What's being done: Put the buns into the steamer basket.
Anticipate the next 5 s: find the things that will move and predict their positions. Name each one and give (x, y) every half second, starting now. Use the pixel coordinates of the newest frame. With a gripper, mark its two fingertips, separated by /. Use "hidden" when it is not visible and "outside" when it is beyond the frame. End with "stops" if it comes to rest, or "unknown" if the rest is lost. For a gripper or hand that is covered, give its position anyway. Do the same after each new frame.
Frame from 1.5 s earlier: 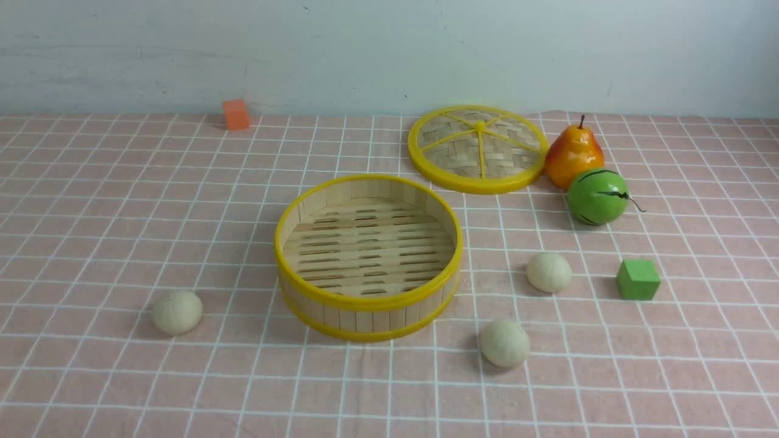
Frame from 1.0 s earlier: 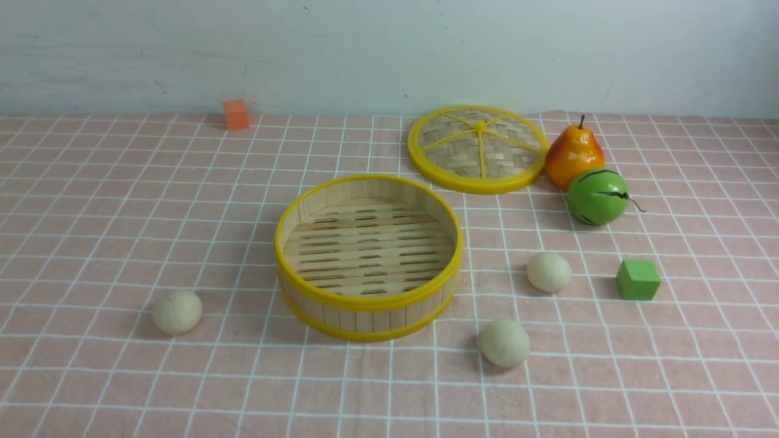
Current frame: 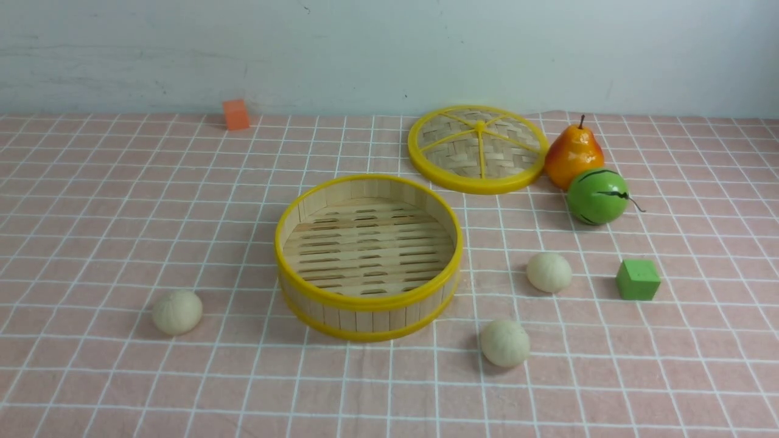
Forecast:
white bun: (178, 311) (178, 311) (178, 311) (178, 311) (179, 311) (180, 310) (283, 221) (322, 246) (321, 260) stops
white bun: (505, 343) (505, 343) (505, 343) (505, 343) (505, 343) (505, 343) (505, 343) (505, 343) (505, 343) (506, 337) (480, 310)
robot's left gripper: outside (38, 424)/(36, 419) (35, 308)/(35, 308) (114, 283)/(119, 283) (146, 281)/(195, 278) (173, 298)/(207, 296) (279, 185)/(280, 185) (335, 243)/(355, 245) (300, 148)/(355, 152) (231, 2)/(251, 0) (76, 292)/(76, 292)
robot's right gripper: outside outside outside (675, 377)/(675, 376) (613, 356)/(614, 355) (613, 349)/(615, 347) (610, 341)/(613, 338) (611, 329)/(618, 323) (550, 320)/(596, 291) (484, 346)/(523, 317) (489, 302)/(492, 300)

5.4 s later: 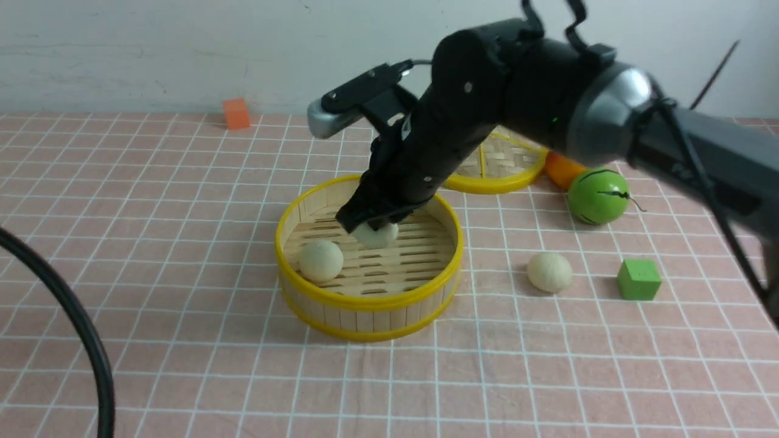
white bun: (375, 227) (376, 260) (372, 273) stops
white bun: (549, 271) (549, 271) (548, 272) (545, 274) (511, 230) hidden hidden (420, 237) stops
robot's right gripper: (369, 221)/(373, 218) (349, 280)/(385, 254) (468, 213)/(509, 187) (541, 282)/(580, 269) (532, 260)/(537, 258) (409, 203)/(414, 200) (384, 226)/(431, 204) (490, 91)/(502, 84) (609, 196)/(609, 195) (667, 323)/(668, 322) (722, 307)/(722, 307)

